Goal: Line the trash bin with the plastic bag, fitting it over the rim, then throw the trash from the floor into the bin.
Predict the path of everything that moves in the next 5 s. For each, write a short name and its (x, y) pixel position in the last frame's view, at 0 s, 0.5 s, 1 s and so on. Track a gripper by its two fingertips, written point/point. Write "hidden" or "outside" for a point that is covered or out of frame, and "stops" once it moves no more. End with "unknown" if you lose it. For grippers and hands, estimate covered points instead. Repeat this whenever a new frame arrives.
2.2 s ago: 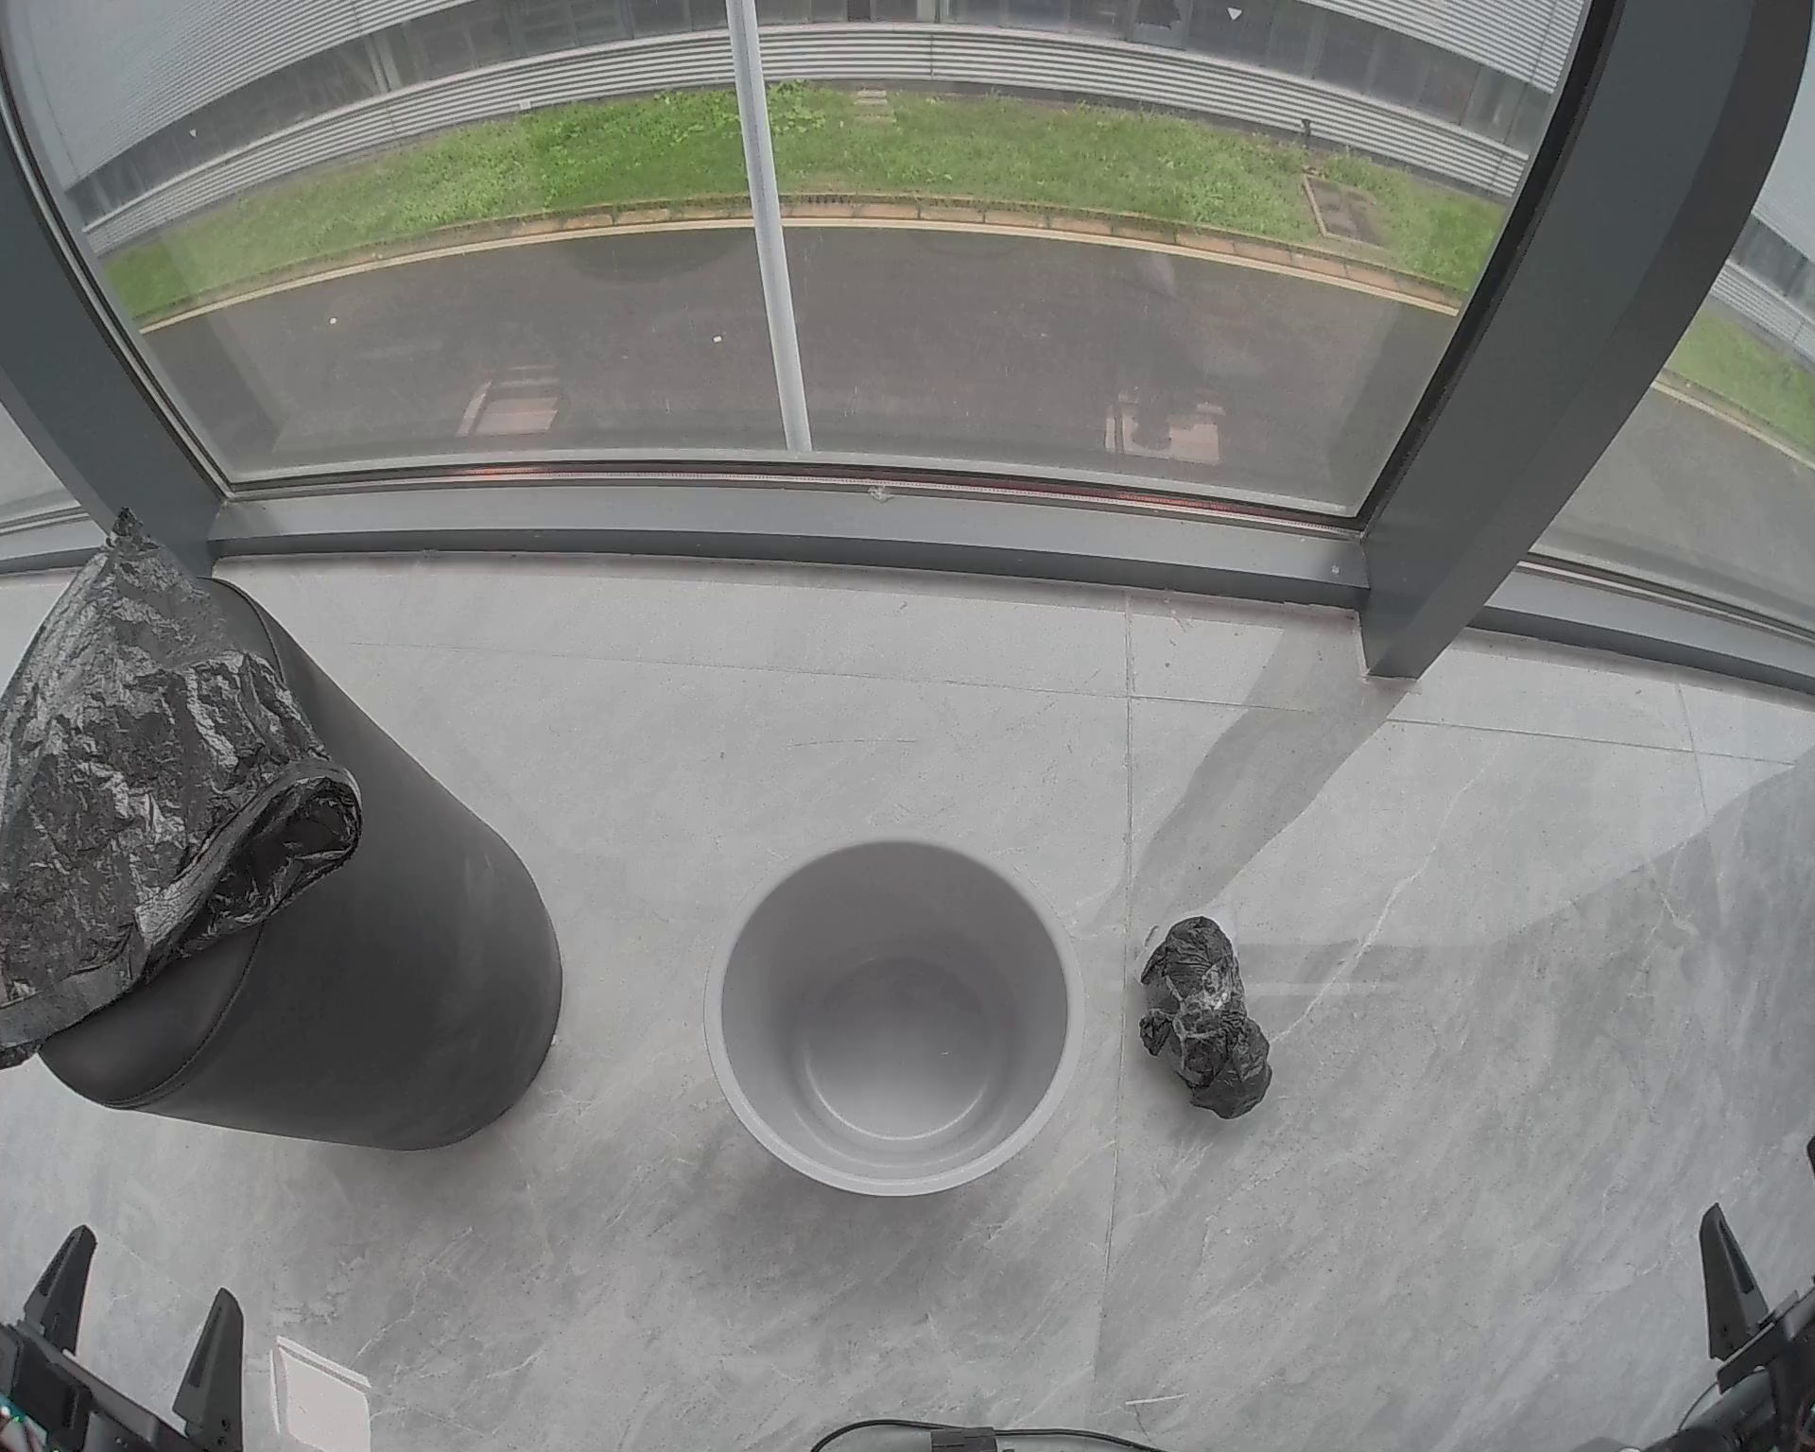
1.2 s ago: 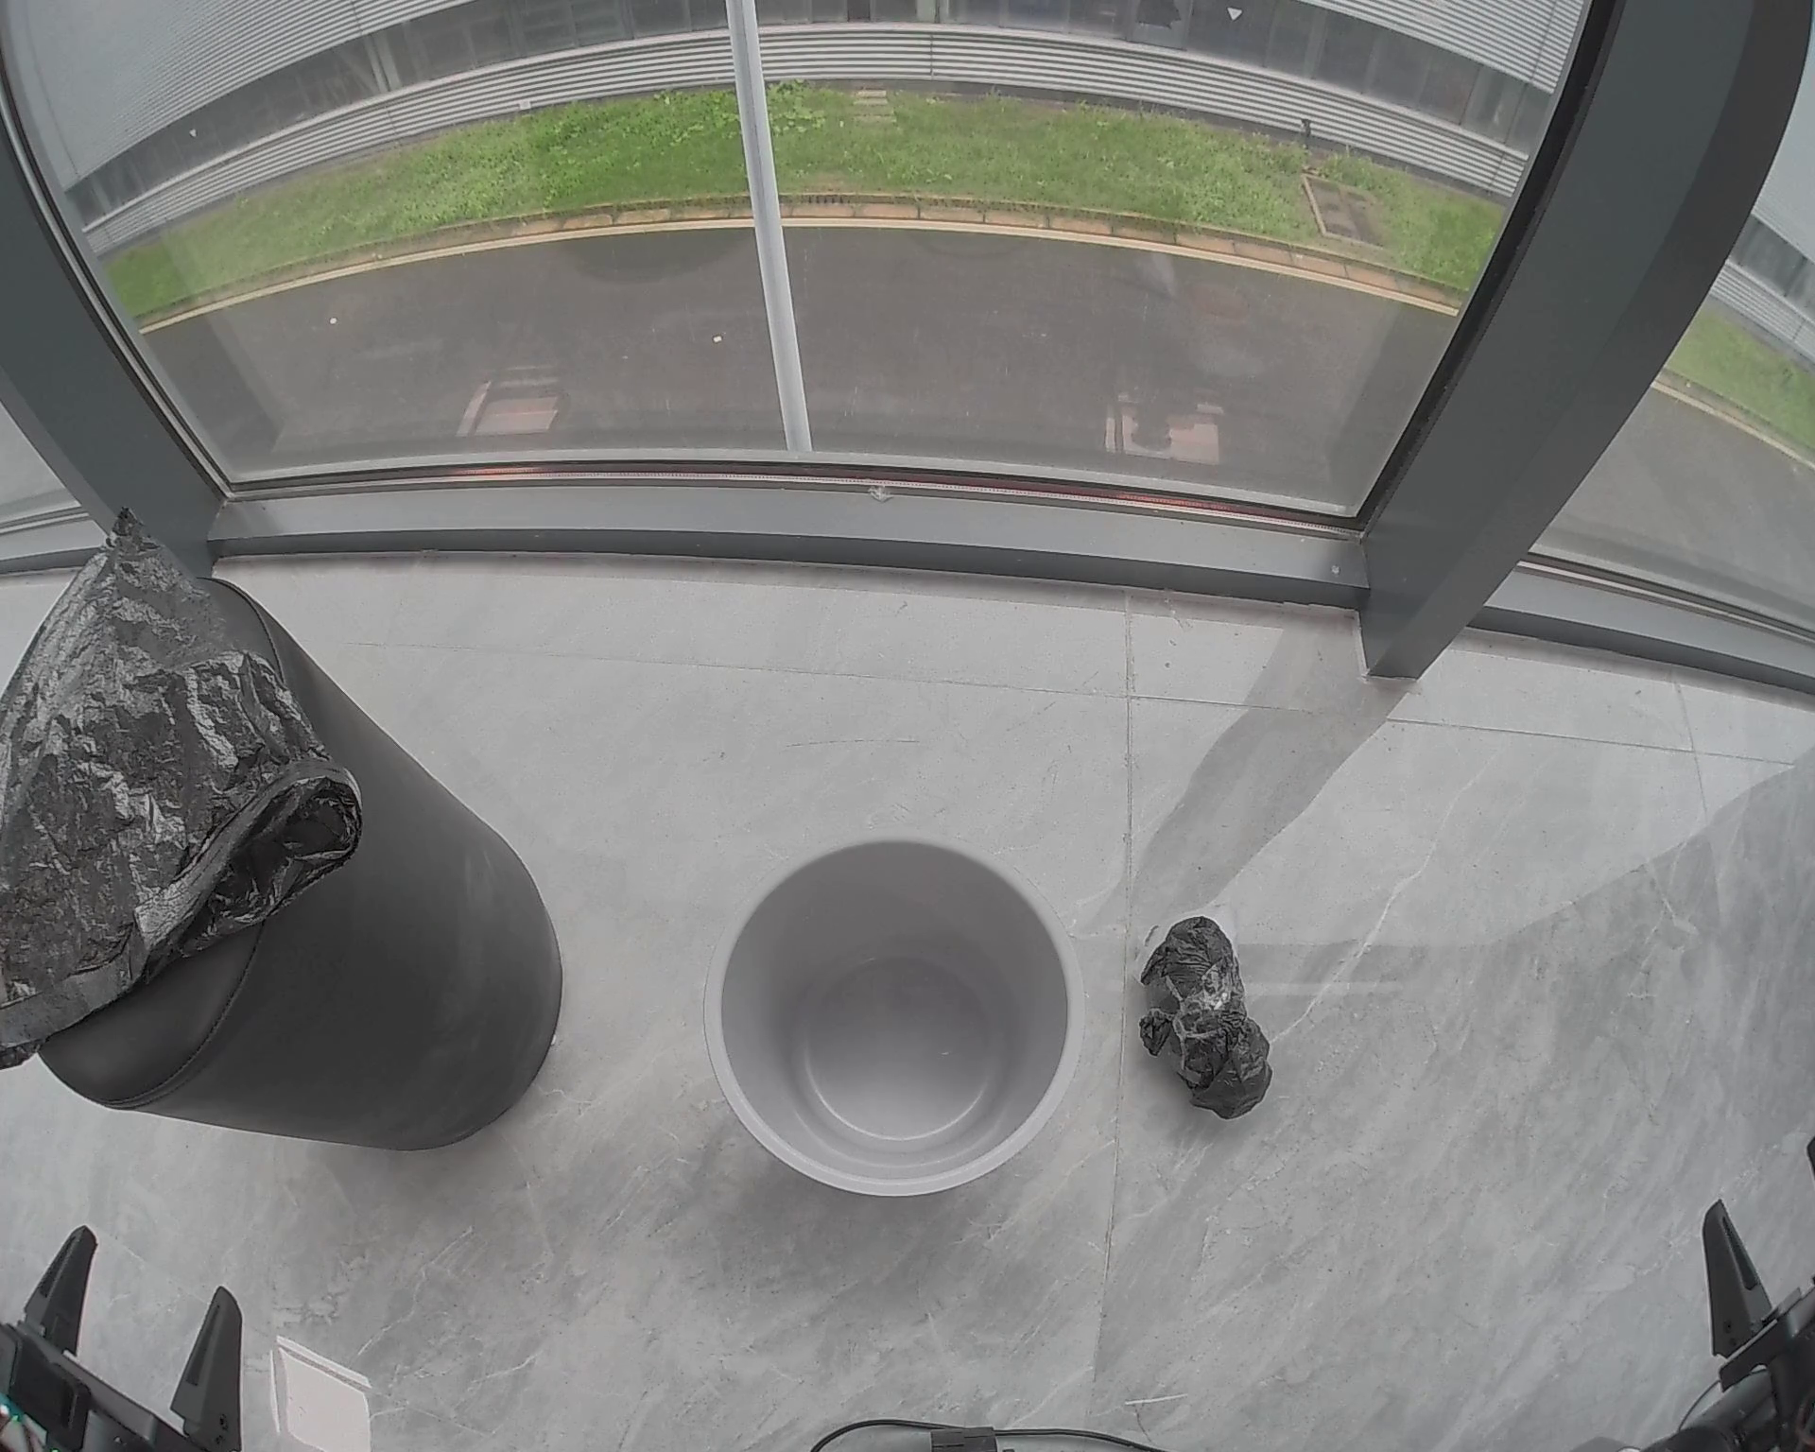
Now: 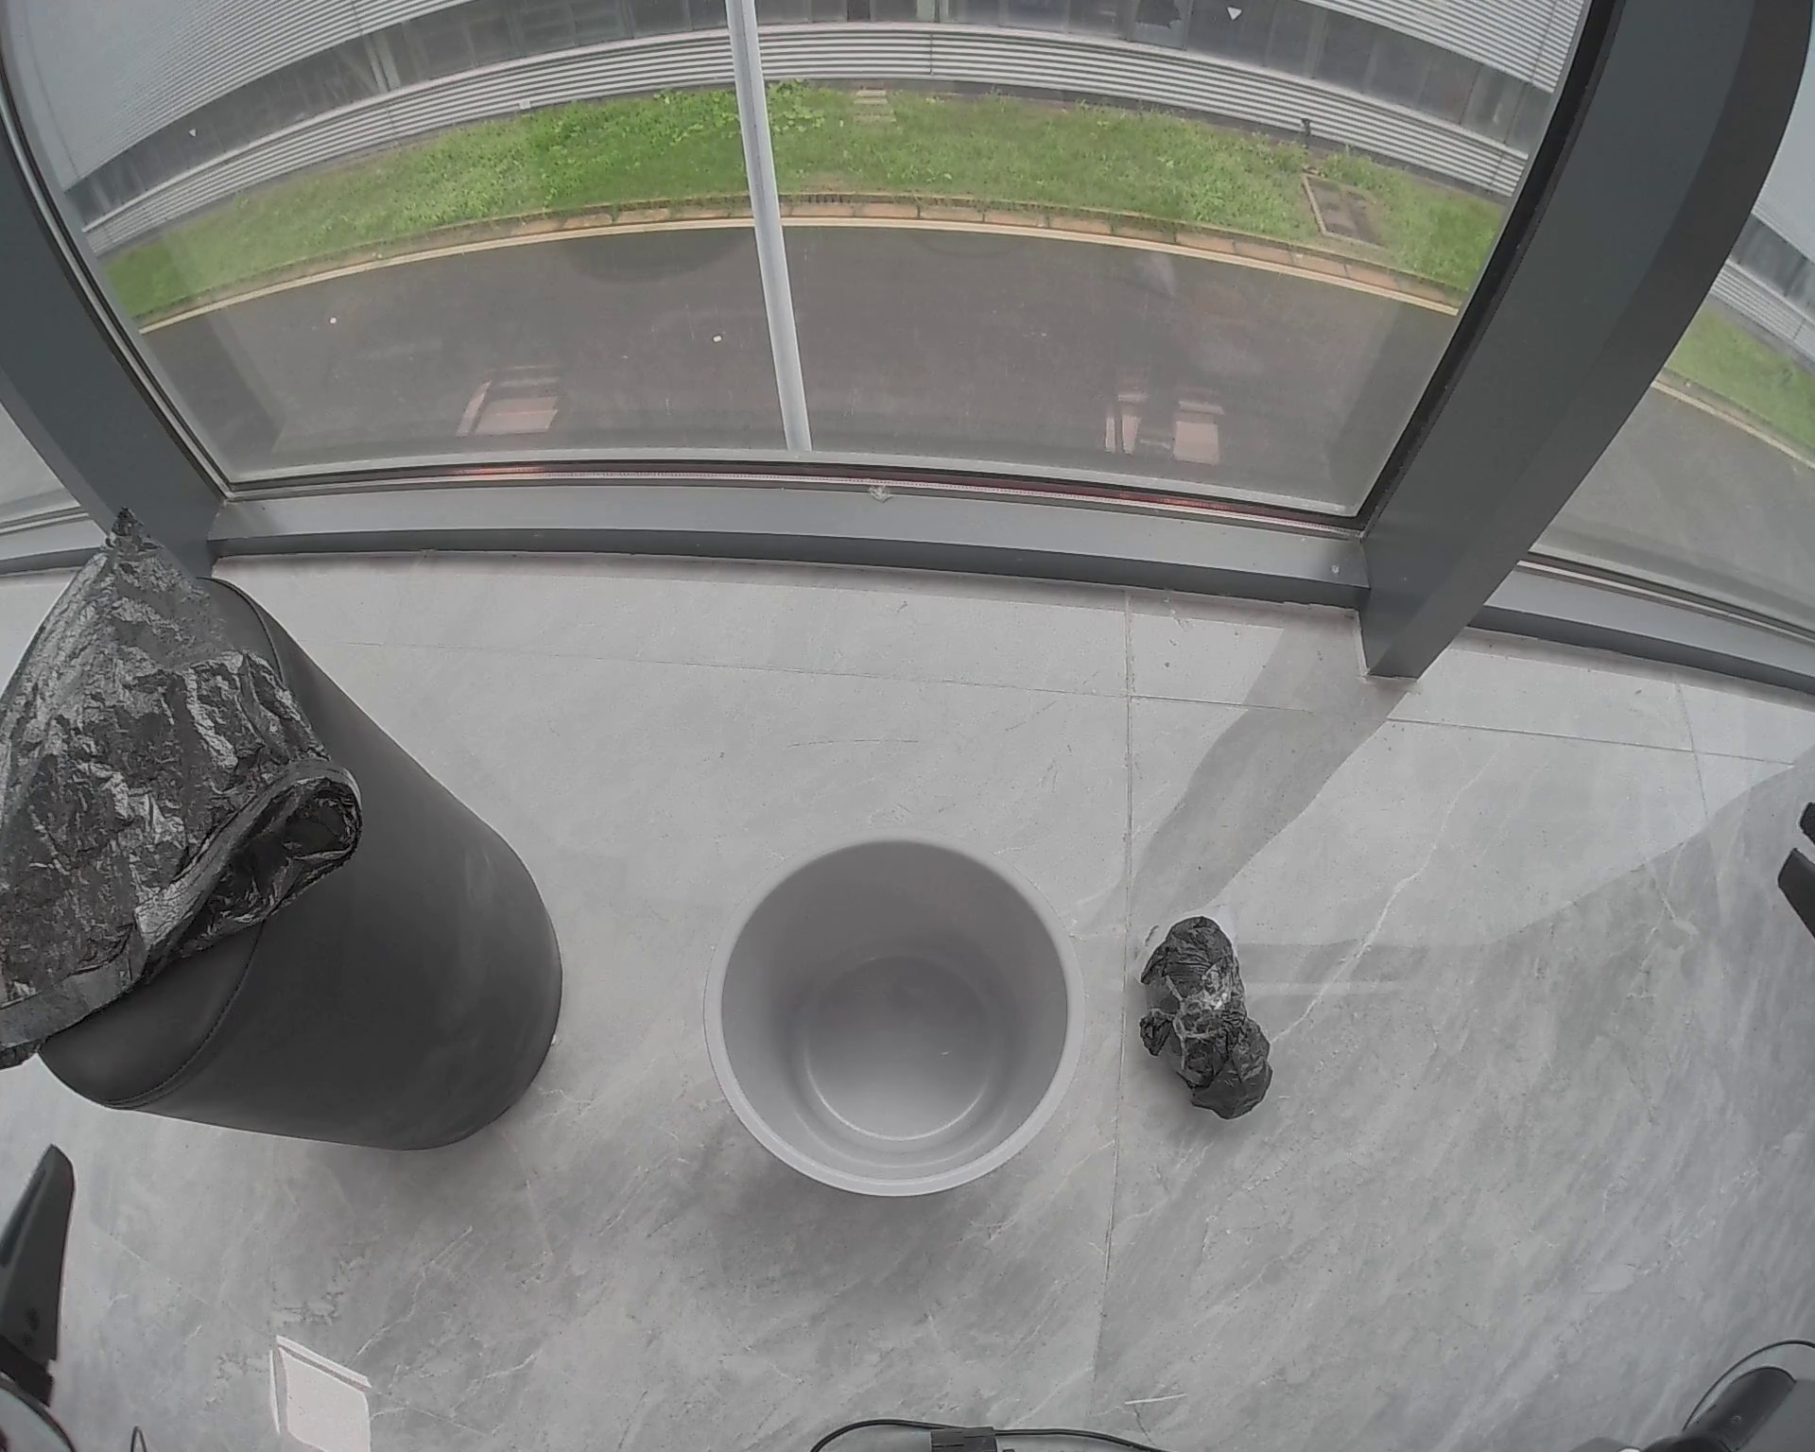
black plastic bin bag: (153, 791) (153, 791) (153, 791) (153, 791) (153, 791) (159, 791) (161, 765) (164, 740) (227, 749) (305, 768) (472, 686)
robot's left gripper: outside/(73, 1157) (42, 846)/(194, 1017) (135, 838)/(265, 1009) (119, 749)/(256, 905) (168, 720)/(304, 854) (203, 702)/(332, 830) (283, 736)/(295, 747) (306, 639)/(314, 640) (265, 685)/(271, 680) (447, 644)/(453, 636) (582, 440)/(589, 429)
robot's right gripper: (1800, 856)/(1813, 812) (1668, 863)/(1686, 830) (1589, 913)/(1625, 882) (1550, 925)/(1597, 898) (1519, 942)/(1574, 919) (1515, 945)/(1571, 922) (1512, 946)/(1568, 923) (1517, 941)/(1572, 917) (1547, 893)/(1604, 875) (1444, 905)/(1547, 871) (1101, 870)/(1275, 821)

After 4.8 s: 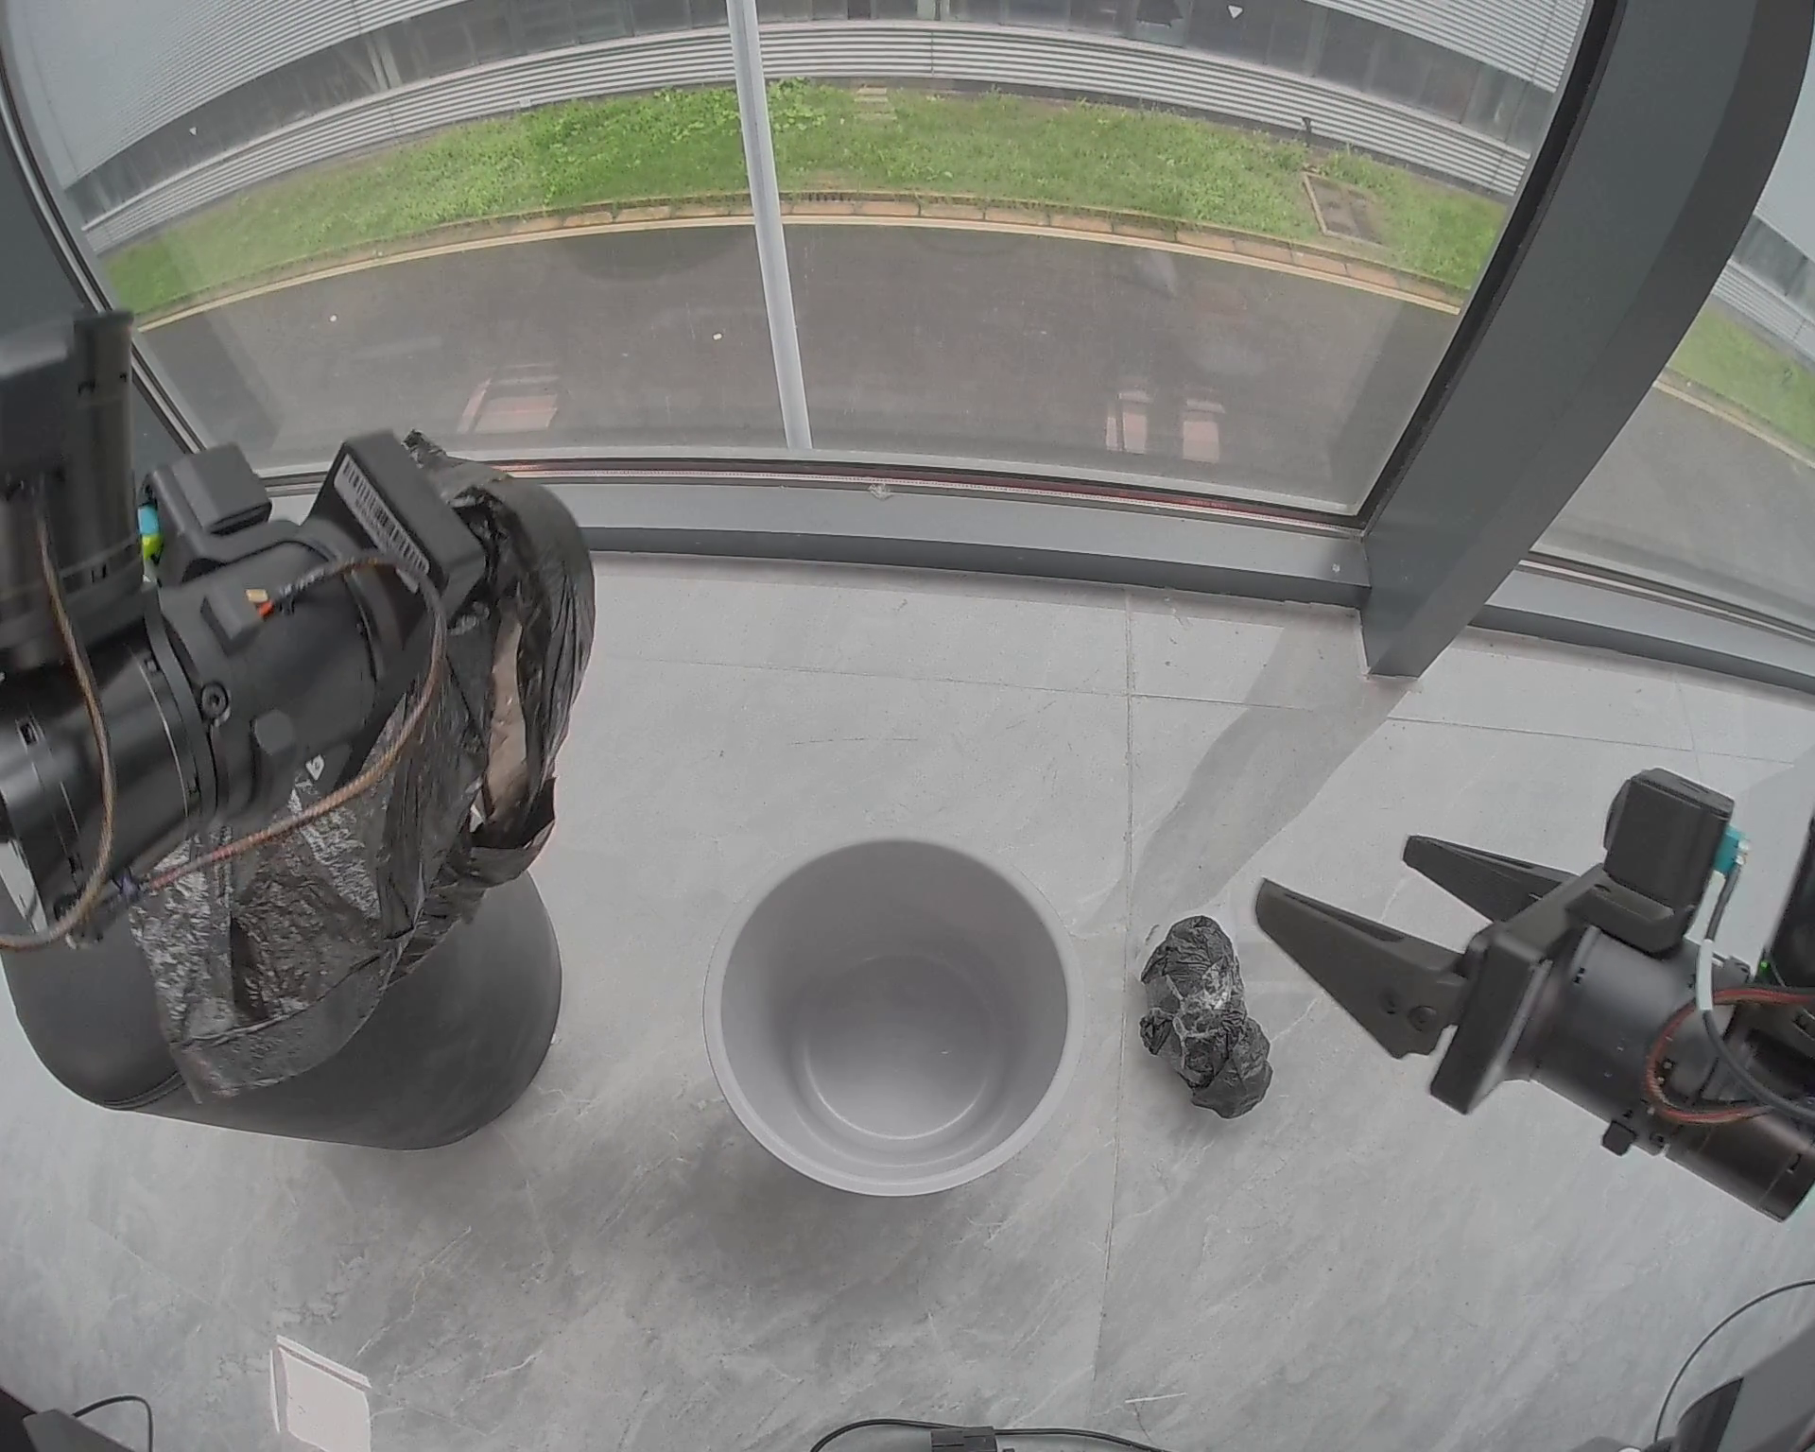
black plastic bin bag: (383, 766) (536, 627) (614, 553) (629, 514) (612, 506) (607, 503) (632, 556) (697, 752) (771, 888) (814, 979) (837, 1042)
robot's left gripper: (544, 573)/(551, 564) (608, 314)/(615, 301) (662, 280)/(668, 267) (675, 237)/(681, 221) (652, 228)/(658, 211) (642, 228)/(647, 210) (654, 264)/(659, 247) (662, 435)/(668, 420) (669, 659)/(675, 649) (684, 800)/(690, 792) (703, 901)/(709, 893)
robot's right gripper: (1266, 893)/(1407, 847) (896, 966)/(1105, 883) (773, 1023)/(978, 946) (702, 904)/(894, 856) (711, 883)/(897, 838) (762, 883)/(841, 863) (792, 927)/(801, 925) (786, 1112)/(794, 1106) (869, 1176)/(876, 1168) (947, 1178)/(954, 1172) (997, 1190)/(1003, 1185)

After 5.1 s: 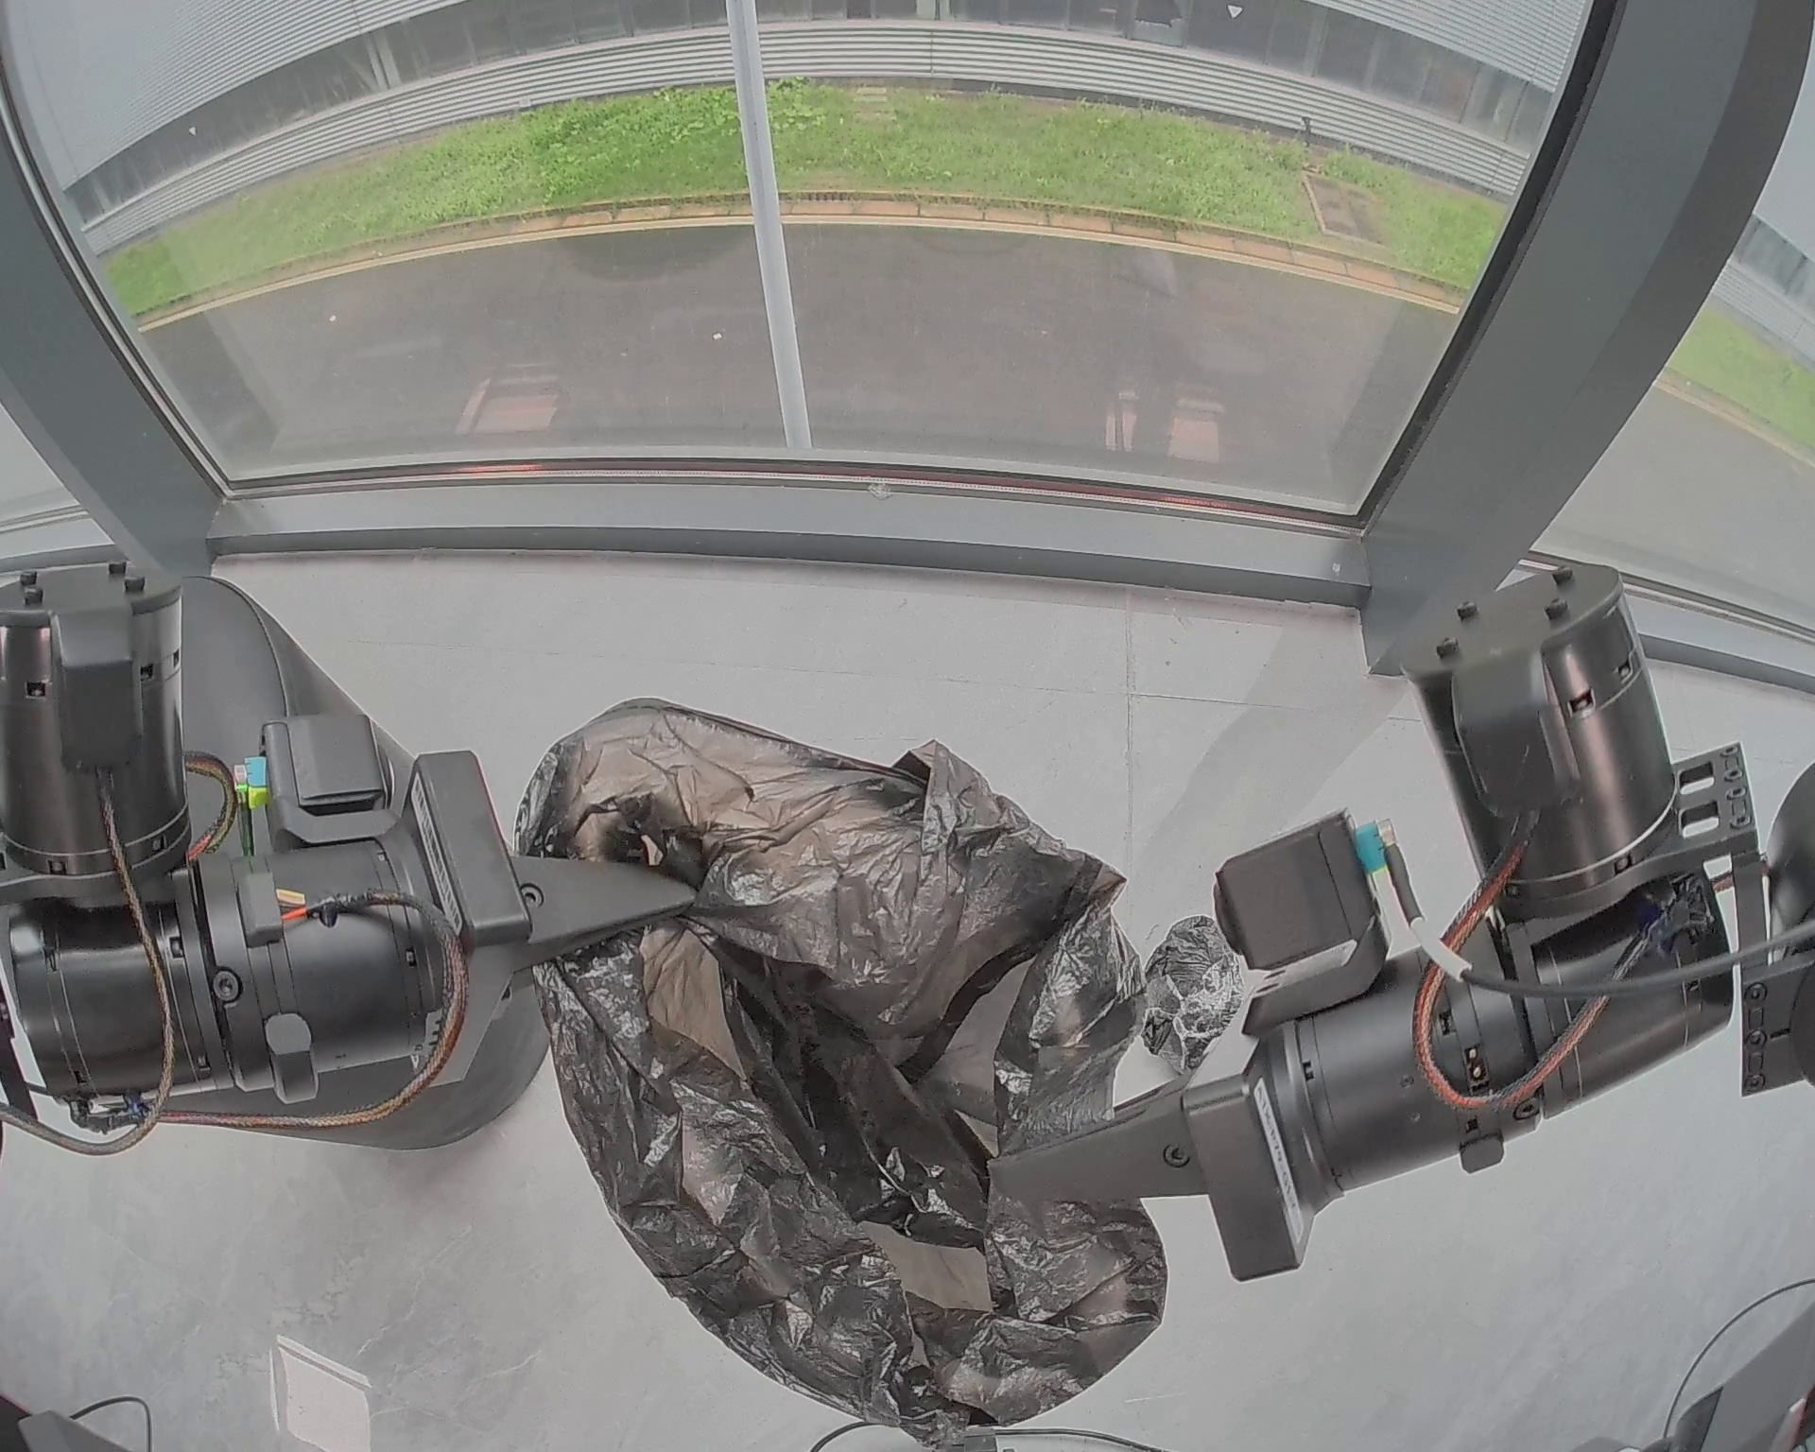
black plastic bin bag: (842, 1058) (876, 1100) (902, 1092) (861, 1044) (843, 1007) (859, 987) (877, 991) (897, 1011) (918, 1031) (907, 1024) (893, 1014)
robot's left gripper: (704, 920)/(710, 912) (724, 1003)/(730, 997) (762, 1007)/(769, 1001) (762, 962)/(768, 956) (734, 945)/(739, 940) (754, 924)/(758, 919) (759, 973)/(763, 968) (780, 1055)/(785, 1051) (789, 1025)/(794, 1021) (783, 1021)/(787, 1016) (768, 1018)/(773, 1014)
robot's right gripper: (1000, 1177)/(1006, 1171) (1036, 1166)/(1042, 1161) (1031, 1125)/(1038, 1121) (955, 1008)/(962, 1006) (903, 1002)/(909, 1001) (937, 961)/(942, 959) (978, 1007)/(984, 1005) (1016, 1092)/(1022, 1089) (1093, 1044)/(1099, 1041) (1086, 990)/(1091, 987) (1063, 1006)/(1069, 1003)

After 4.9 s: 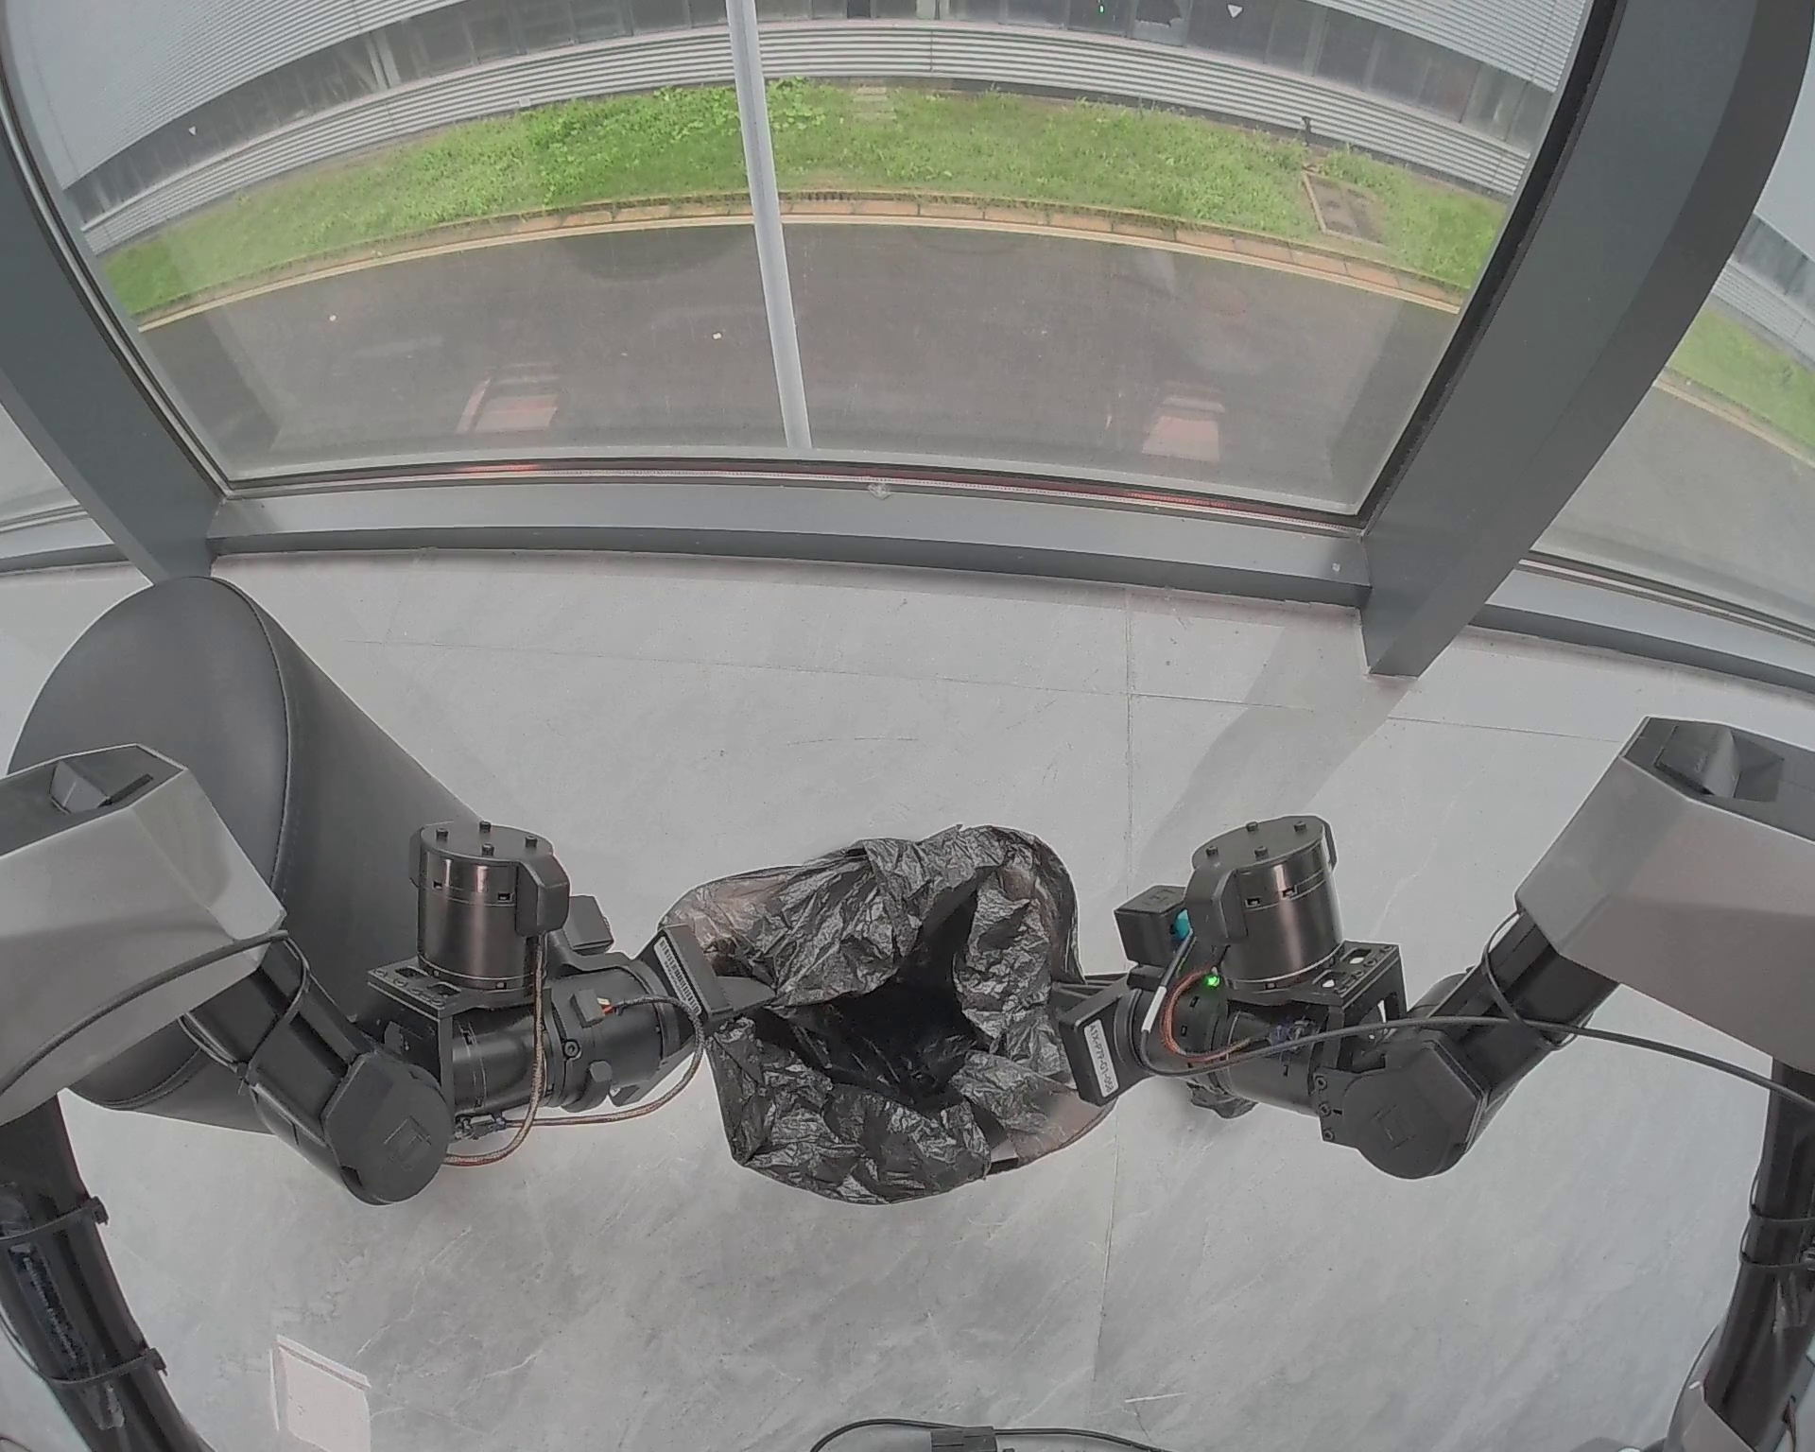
robot's left gripper: (769, 1013)/(774, 1009) (767, 1024)/(771, 1020) (758, 1053)/(763, 1048) (760, 1074)/(765, 1069) (757, 1057)/(762, 1052) (756, 1055)/(760, 1050) (758, 1049)/(762, 1044) (757, 1049)/(762, 1044) (760, 1047)/(765, 1042) (747, 1012)/(751, 1007) (701, 1009)/(759, 954)
robot's right gripper: (1060, 993)/(1066, 989) (1064, 1009)/(1070, 1006) (1069, 1021)/(1075, 1017) (1069, 1027)/(1075, 1023) (1040, 1042)/(1161, 973) (1029, 965)/(1155, 904) (1048, 954)/(1171, 898) (1100, 954)/(1223, 896) (1110, 944)/(1232, 891) (1056, 902)/(1187, 842) (1024, 880)/(1160, 818)

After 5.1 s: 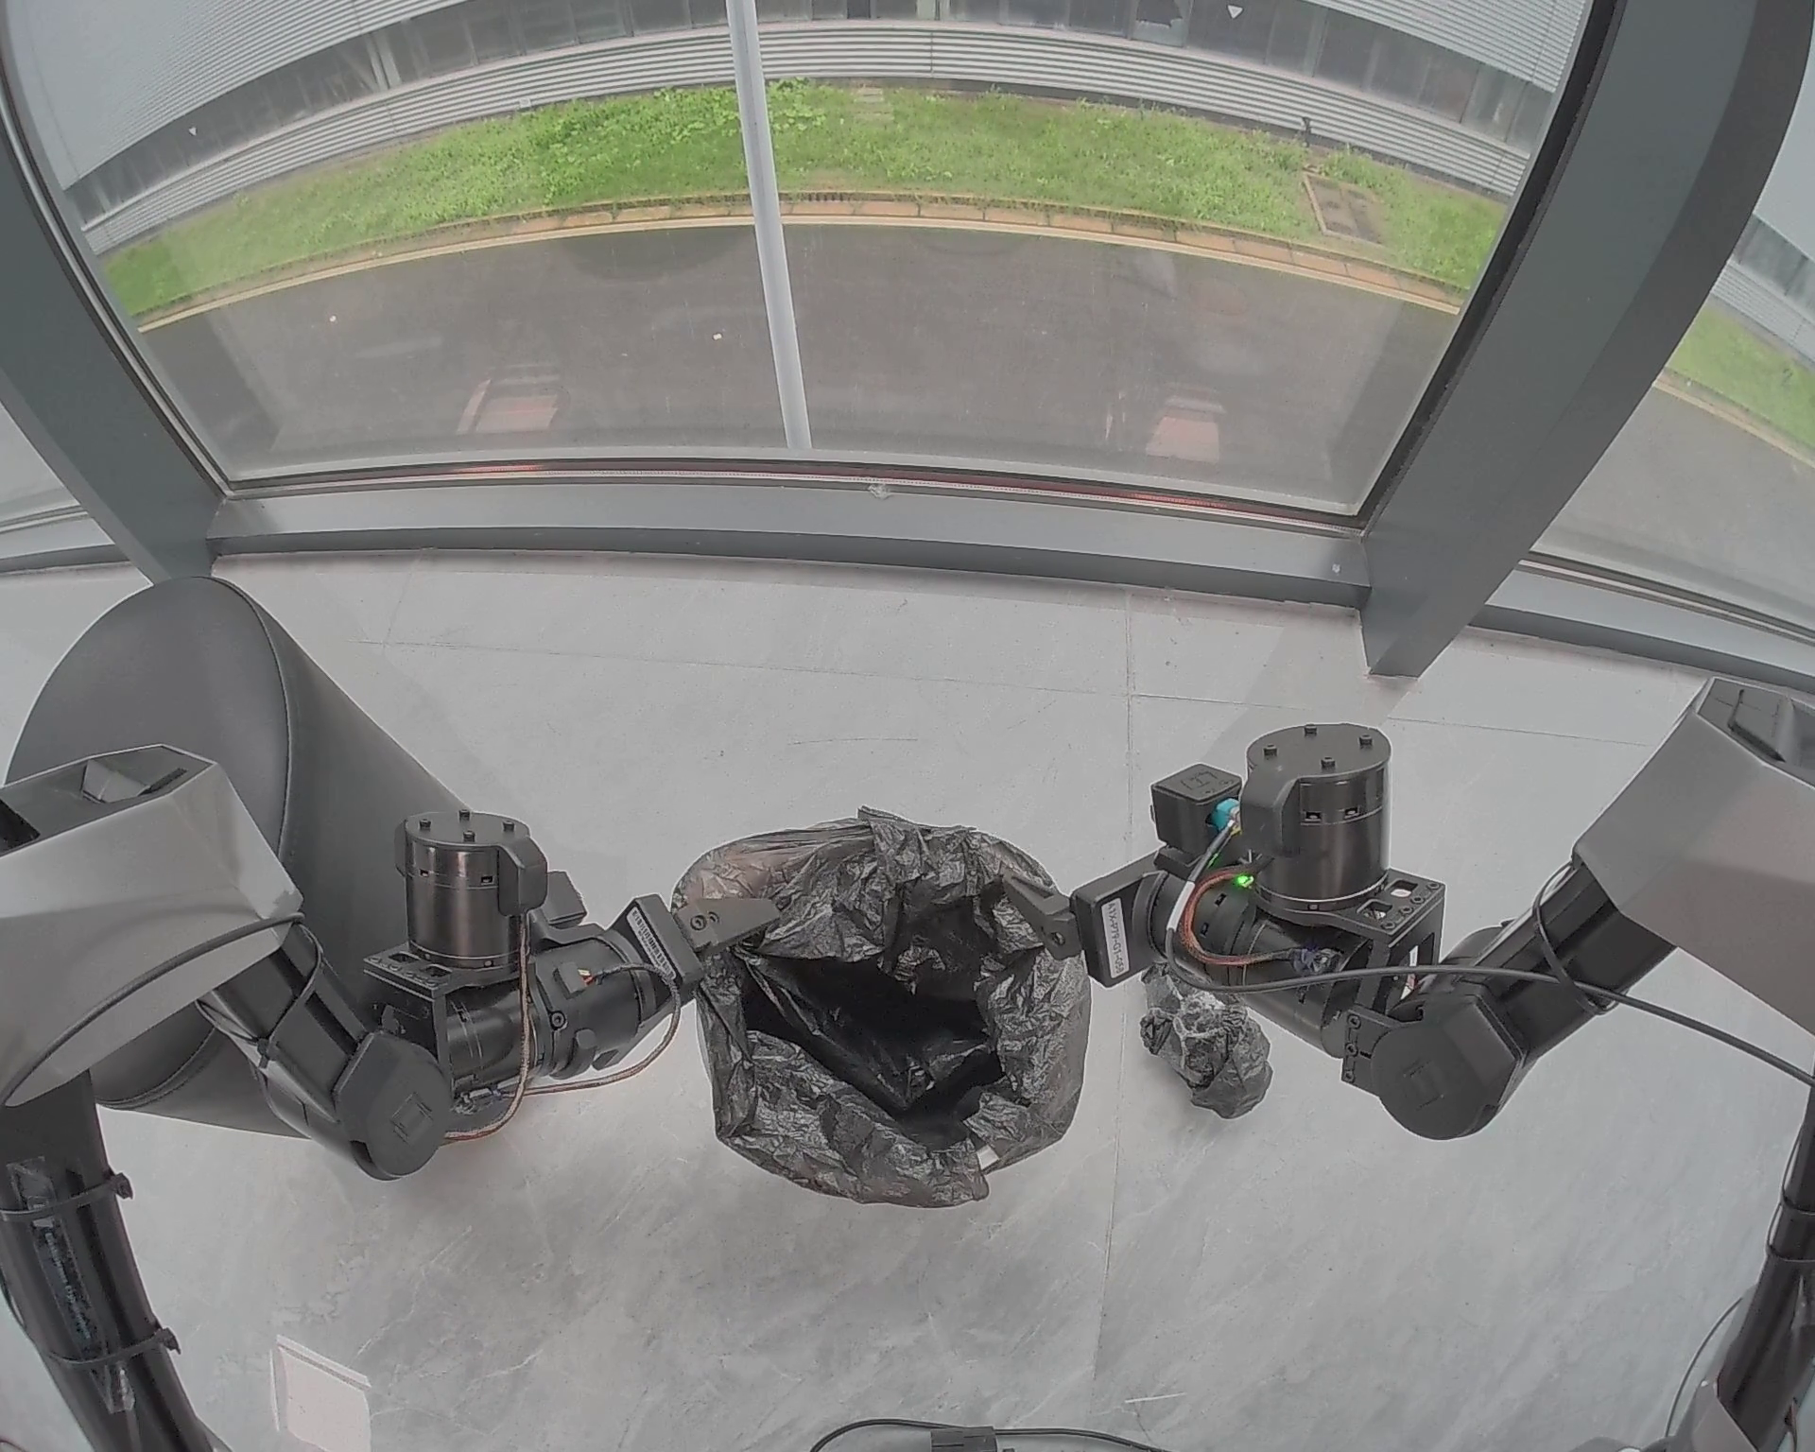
robot's left gripper: (696, 1014)/(773, 941) (672, 1027)/(765, 962) (645, 1034)/(743, 977) (595, 1002)/(687, 938) (590, 1035)/(680, 973) (592, 1074)/(683, 1014) (610, 1075)/(700, 1018) (617, 1100)/(711, 1045) (650, 1100)/(746, 1048) (651, 1105)/(748, 1054) (636, 1097)/(734, 1042)
robot's right gripper: (1015, 879)/(1151, 817) (946, 881)/(1081, 817) (935, 900)/(1069, 835) (944, 910)/(1077, 845) (945, 913)/(1078, 849) (946, 916)/(1078, 851) (945, 926)/(1077, 863) (870, 1030)/(1001, 956) (843, 1123)/(964, 1044) stops

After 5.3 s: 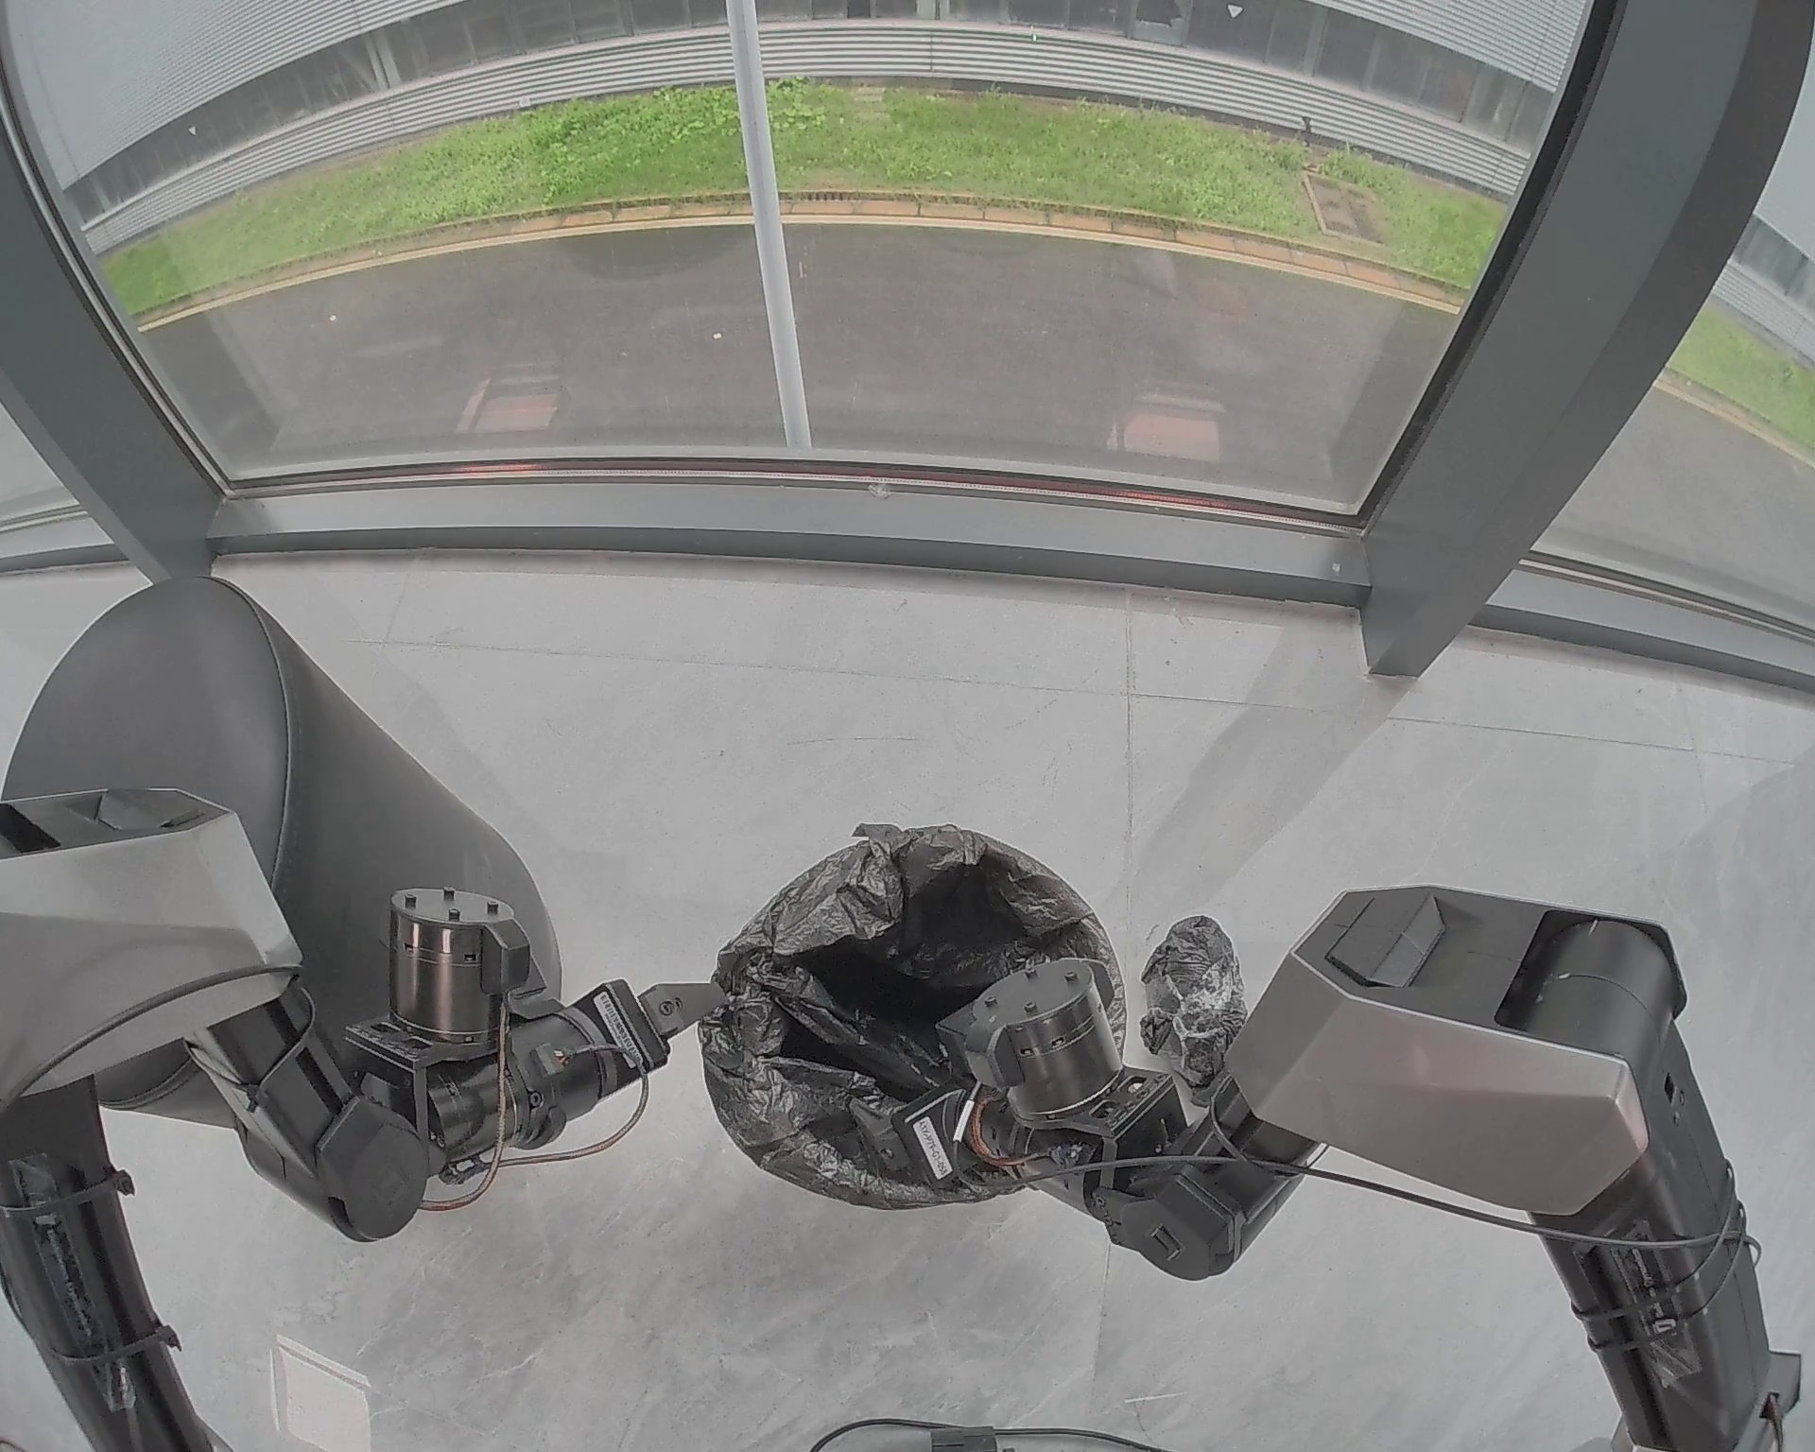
robot's left gripper: (624, 1070)/(721, 1011) (626, 1050)/(722, 987) (636, 1048)/(731, 983) (621, 1031)/(715, 963) (574, 1023)/(667, 952) (526, 993)/(638, 945) (551, 1043)/(665, 1004) (566, 1071)/(681, 1036) (573, 1082)/(688, 1047) stops
robot's right gripper: (864, 1103)/(980, 1034) (847, 1009)/(973, 944) (826, 924)/(954, 884) (832, 987)/(966, 942) (993, 1026)/(1135, 974) (1191, 991)/(1301, 944) (1176, 963)/(1275, 922) (1156, 955)/(1250, 918) (1140, 966)/(1232, 930) (1155, 1027)/(1239, 988) (1196, 957)/(1204, 954)

